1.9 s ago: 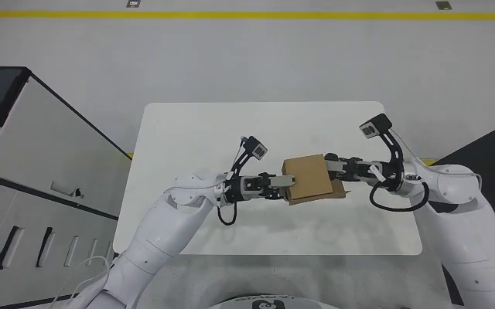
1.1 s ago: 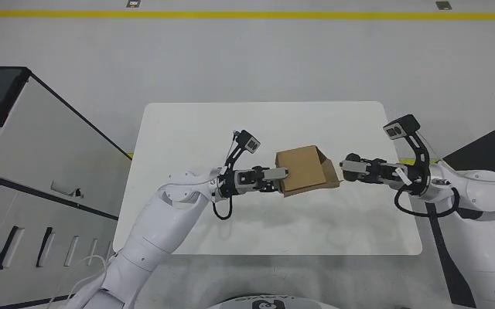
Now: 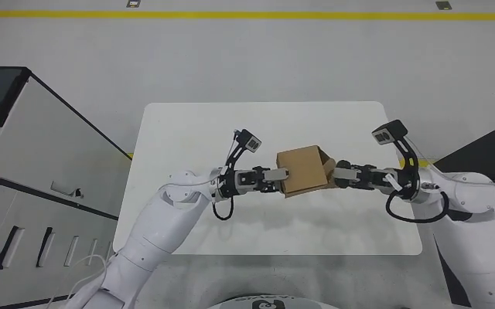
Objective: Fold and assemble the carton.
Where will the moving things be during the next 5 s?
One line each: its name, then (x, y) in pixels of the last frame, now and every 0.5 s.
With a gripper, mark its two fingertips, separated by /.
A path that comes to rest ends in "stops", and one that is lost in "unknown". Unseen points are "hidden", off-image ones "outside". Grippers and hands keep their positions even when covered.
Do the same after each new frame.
brown cardboard carton: (303, 171) (306, 173) (307, 173) (309, 174) (309, 176) (309, 177) (310, 178) (312, 178) (312, 176) (313, 174) (317, 171)
robot's right gripper: (329, 174)/(329, 174) (319, 174)/(318, 174) (317, 172)/(317, 172) (313, 174)/(313, 174) (314, 179)/(314, 179) (317, 177)/(317, 177) (342, 167)/(334, 168) (367, 158)/(355, 164) (361, 165)/(343, 175) (362, 164)/(343, 171) (368, 161)/(350, 165)

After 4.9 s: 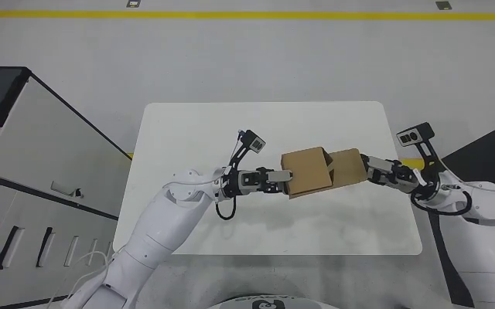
robot's left gripper: (301, 181)/(292, 176) (301, 181)/(293, 176) (305, 184)/(297, 180) (306, 186)/(298, 182) (307, 188)/(299, 184) (306, 190)/(299, 186) (304, 188)/(298, 185) stops
robot's right gripper: (366, 162)/(349, 166) (370, 159)/(349, 162) (364, 159)/(342, 161) (354, 162)/(336, 164) (345, 166)/(332, 167) (341, 168)/(335, 168) (341, 170)/(335, 170) (338, 173)/(334, 173) stops

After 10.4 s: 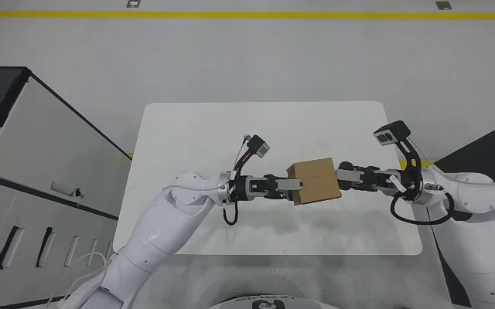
brown cardboard carton: (313, 182) (313, 181) (312, 179) (310, 176) (307, 174) (304, 172) (295, 163) (289, 157) (289, 154) (292, 154) (295, 154)
robot's left gripper: (305, 188)/(302, 185) (304, 186)/(301, 183) (305, 186)/(302, 183) (300, 182)/(293, 178) (298, 181)/(288, 176) (296, 180)/(290, 176) (292, 171)/(266, 158) (292, 169)/(262, 153) (295, 169)/(257, 153) (299, 169)/(260, 152) (303, 170)/(265, 154)
robot's right gripper: (332, 175)/(332, 175) (333, 173)/(332, 173) (329, 175)/(329, 175) (341, 168)/(336, 168) (361, 168)/(334, 172) (357, 166)/(331, 170) (371, 175)/(340, 153) (359, 178)/(343, 146) (345, 188)/(328, 143) (334, 186)/(319, 143) (323, 188)/(306, 141)

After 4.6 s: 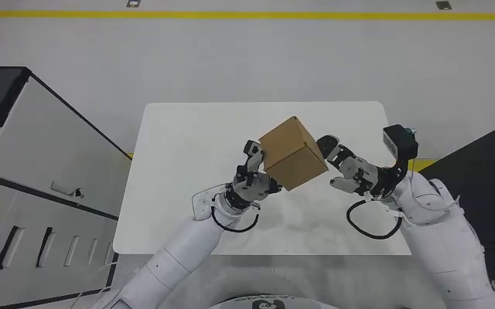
brown cardboard carton: (292, 154) (295, 154) (296, 154) (297, 154) (299, 154) (303, 152) (309, 149) (312, 147) (311, 149) (309, 151) (313, 147)
robot's left gripper: (301, 169)/(261, 153) (304, 170)/(265, 154) (304, 170)/(266, 153) (305, 170)/(266, 154) (307, 171)/(269, 154) (310, 176)/(252, 151) (287, 160)/(223, 141) (270, 152)/(214, 136) (268, 152)/(231, 143) (225, 129)/(225, 140) (172, 100)/(198, 122)
robot's right gripper: (332, 186)/(316, 142) (323, 188)/(305, 141) (323, 186)/(303, 139) (319, 179)/(303, 139) (317, 174)/(305, 141) (325, 168)/(312, 135) (338, 163)/(327, 127) (327, 174)/(326, 128) (323, 176)/(327, 126) (320, 181)/(327, 128) (325, 176)/(333, 122)

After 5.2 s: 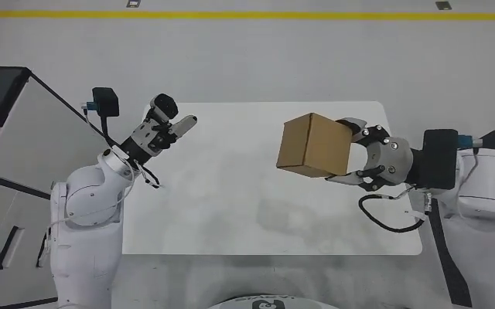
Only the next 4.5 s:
brown cardboard carton: (314, 145) (310, 144) (301, 137) (290, 131) (292, 133) (297, 140) (300, 144) (301, 151) (299, 160) (306, 164)
robot's right gripper: (325, 176)/(333, 122) (314, 174)/(333, 114) (305, 168)/(325, 109) (295, 158)/(315, 112) (296, 154)/(314, 122) (302, 157)/(319, 146) (315, 148)/(319, 168) (314, 149)/(318, 180) (316, 148)/(317, 198) (326, 147)/(326, 212)

